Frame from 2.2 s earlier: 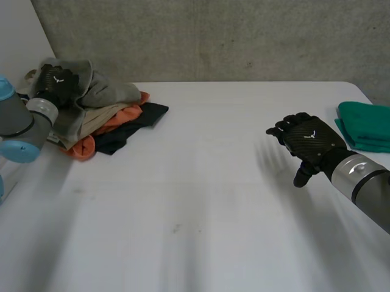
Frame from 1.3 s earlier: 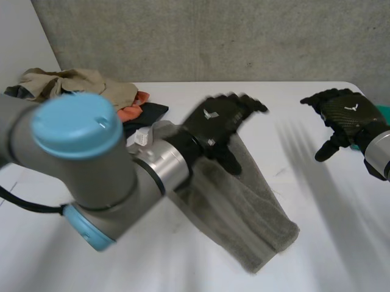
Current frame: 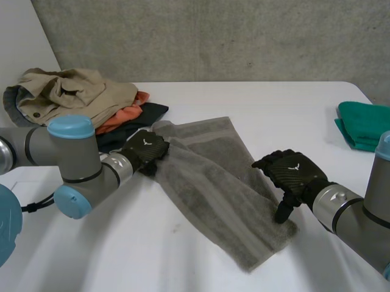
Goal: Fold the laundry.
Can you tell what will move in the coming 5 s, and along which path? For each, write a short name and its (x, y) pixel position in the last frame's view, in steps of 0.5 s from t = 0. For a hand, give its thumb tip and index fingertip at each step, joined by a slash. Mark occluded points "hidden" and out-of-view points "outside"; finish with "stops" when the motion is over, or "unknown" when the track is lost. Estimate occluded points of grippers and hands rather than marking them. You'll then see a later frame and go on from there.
grey towel: (218, 187) (193, 153) (194, 109) (232, 125) (226, 163) (220, 186) (213, 186) (223, 176) (216, 185) (209, 147) (203, 96)
left black robot hand: (152, 173)/(166, 153) (136, 77)/(149, 66) (113, 18)/(123, 10) (119, 68)/(128, 47) (132, 140)/(143, 102) (158, 195)/(168, 153) (201, 224)/(207, 200) (162, 182)/(170, 168) (176, 221)/(188, 187) (158, 163)/(168, 134) (128, 77)/(136, 60)
right black robot hand: (279, 220)/(253, 165) (270, 194)/(255, 152) (269, 155)/(262, 130) (310, 110)/(292, 78) (298, 168)/(276, 123) (284, 202)/(262, 159) (264, 201)/(253, 182) (283, 164)/(269, 144) (286, 173)/(271, 154) (295, 127)/(283, 110) (308, 63)/(298, 50)

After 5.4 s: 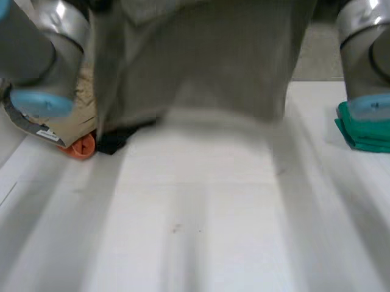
grey towel: (198, 55) (198, 138) (197, 157) (197, 158) (202, 157) (205, 156) (207, 155) (204, 157) (200, 158) stops
left black robot hand: (104, 7)/(110, 1) (113, 143)/(123, 128) (112, 191)/(121, 171) (130, 205)/(140, 178) (156, 194)/(168, 168) (145, 182)/(155, 161) (110, 176)/(121, 158) (109, 185)/(122, 160) (108, 193)/(123, 163) (104, 201)/(118, 168) (96, 207)/(104, 176)
right black robot hand: (318, 12)/(311, 1) (284, 153)/(269, 133) (285, 182)/(269, 160) (289, 180)/(275, 158) (289, 183)/(274, 161) (300, 169)/(283, 147) (317, 144)/(299, 123) (306, 161)/(288, 139) (295, 178)/(277, 156) (290, 188)/(272, 165) (292, 187)/(275, 164)

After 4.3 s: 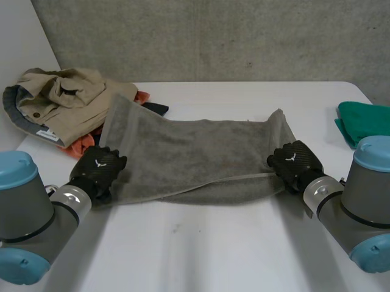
grey towel: (198, 159) (198, 159) (200, 147) (207, 109) (222, 31) (223, 71) (219, 142) (222, 140) (227, 160) (210, 15) (218, 99)
left black robot hand: (107, 198)/(124, 164) (99, 204)/(110, 173) (78, 180)/(87, 152) (48, 125)/(57, 100) outside outside (97, 167)/(109, 145) (71, 147)/(81, 126) (87, 139)/(95, 123) outside outside
right black robot hand: (289, 188)/(271, 165) (291, 187)/(274, 165) (316, 161)/(298, 138) (363, 111)/(342, 86) outside outside (329, 177)/(325, 158) (371, 152)/(360, 137) (362, 141)/(346, 124) outside outside

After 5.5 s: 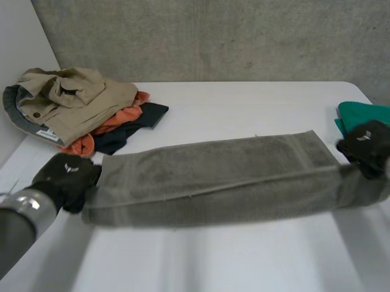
grey towel: (225, 182) (218, 170) (219, 170) (220, 170) (271, 179) (243, 182) (233, 184) (239, 187) (233, 189) (227, 191) (224, 191)
left black robot hand: (81, 207)/(96, 181) (101, 164)/(108, 144) (113, 163)/(122, 111) (132, 173)/(141, 120) (130, 175)/(143, 118) (128, 169)/(140, 110) (155, 162)/(171, 100) (157, 169)/(175, 108) (173, 191)/(186, 136) (189, 214)/(198, 164) (200, 165)/(222, 106)
right black robot hand: (364, 173)/(342, 152) (306, 127)/(292, 103) (336, 136)/(317, 88) (347, 170)/(336, 152) (381, 146)/(373, 130) (214, 197)/(204, 189) (278, 204)/(250, 153) (288, 170)/(273, 146) (273, 189)/(256, 156) (257, 208)/(238, 166) (249, 210)/(224, 156)

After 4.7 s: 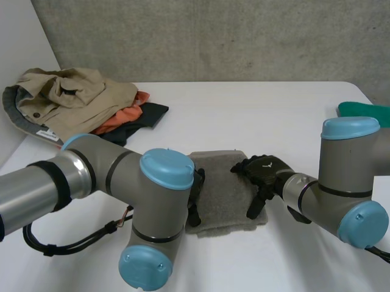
grey towel: (224, 192) (222, 191) (218, 183) (263, 128) (348, 82) (368, 117) stops
khaki shorts: (69, 103) (69, 103) (69, 103) (69, 103) (69, 103) (69, 103) (69, 103) (69, 103) (69, 103) (69, 102) (92, 102)
orange towel: (99, 125) (99, 125) (99, 125) (99, 125) (99, 125) (99, 125) (99, 125) (99, 125) (99, 125) (99, 125) (115, 119)
left black robot hand: (195, 223)/(202, 175) (212, 169)/(243, 109) (229, 174)/(275, 114) (227, 163)/(272, 100) (223, 153)/(268, 89) (226, 160)/(271, 96) (210, 119)/(244, 46) (126, 97)/(142, 38) (64, 98)/(74, 70) (69, 98)/(79, 74) (101, 119)/(114, 83)
right black robot hand: (251, 216)/(232, 170) (244, 219)/(221, 165) (237, 217)/(217, 176) (282, 146)/(268, 120) (367, 93)/(359, 71) (389, 130)/(384, 109) outside outside (303, 181)/(273, 129) (313, 183)/(283, 130) (316, 183)/(286, 128)

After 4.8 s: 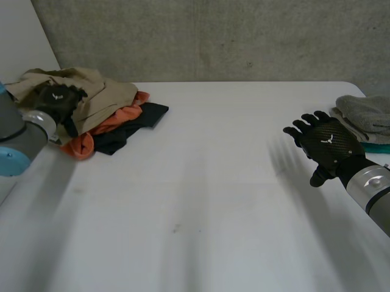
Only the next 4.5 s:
khaki shorts: (69, 102) (126, 101) (219, 170) (214, 172) (235, 149) (270, 158) (306, 167) (341, 176) (338, 175) (319, 145)
orange towel: (99, 125) (140, 112) (204, 164) (204, 164) (204, 164) (204, 159) (204, 154) (204, 149) (81, 108) (53, 105)
left black robot hand: (74, 134)/(85, 95) (142, 95)/(156, 66) (261, 166)/(280, 119) (163, 158)/(181, 108) (138, 148)/(149, 102) (156, 142)/(167, 104) (174, 135)/(185, 106) (193, 129)/(202, 108) (103, 92)/(107, 43) (191, 160)/(208, 105)
right black robot hand: (314, 184)/(285, 130) (318, 181)/(289, 127) (339, 171)/(317, 114) (290, 207)/(257, 150) (317, 106)/(305, 84) outside outside outside (374, 129)/(361, 109) (341, 45)/(314, 28)

